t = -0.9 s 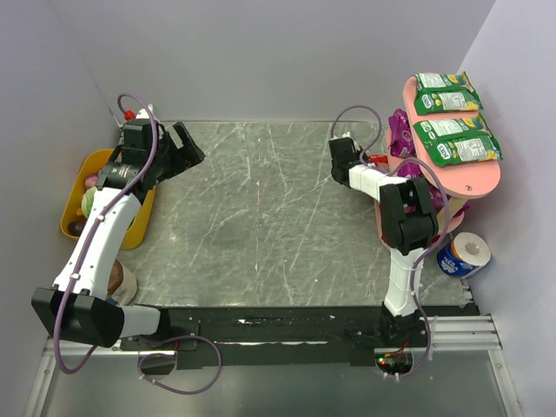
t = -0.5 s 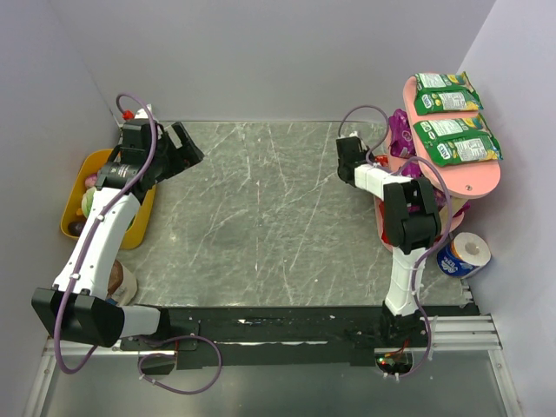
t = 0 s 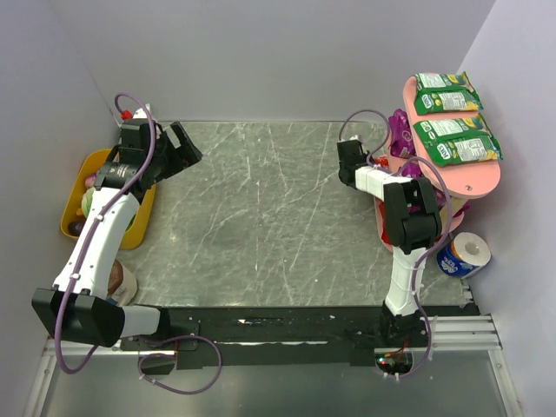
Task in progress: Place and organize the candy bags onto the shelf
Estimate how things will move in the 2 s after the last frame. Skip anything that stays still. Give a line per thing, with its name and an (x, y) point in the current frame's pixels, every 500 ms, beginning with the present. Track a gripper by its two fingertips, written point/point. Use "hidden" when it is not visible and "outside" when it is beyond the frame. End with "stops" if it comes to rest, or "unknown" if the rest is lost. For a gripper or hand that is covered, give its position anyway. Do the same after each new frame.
robot's left gripper: (173, 168)/(200, 154) (174, 170)/(201, 156) (177, 172)/(204, 158) (178, 176)/(204, 164) (178, 176)/(204, 164)
robot's right gripper: (382, 178)/(385, 177) (369, 180)/(385, 172) (332, 182)/(354, 171) (314, 197)/(345, 194) (331, 197)/(362, 200)

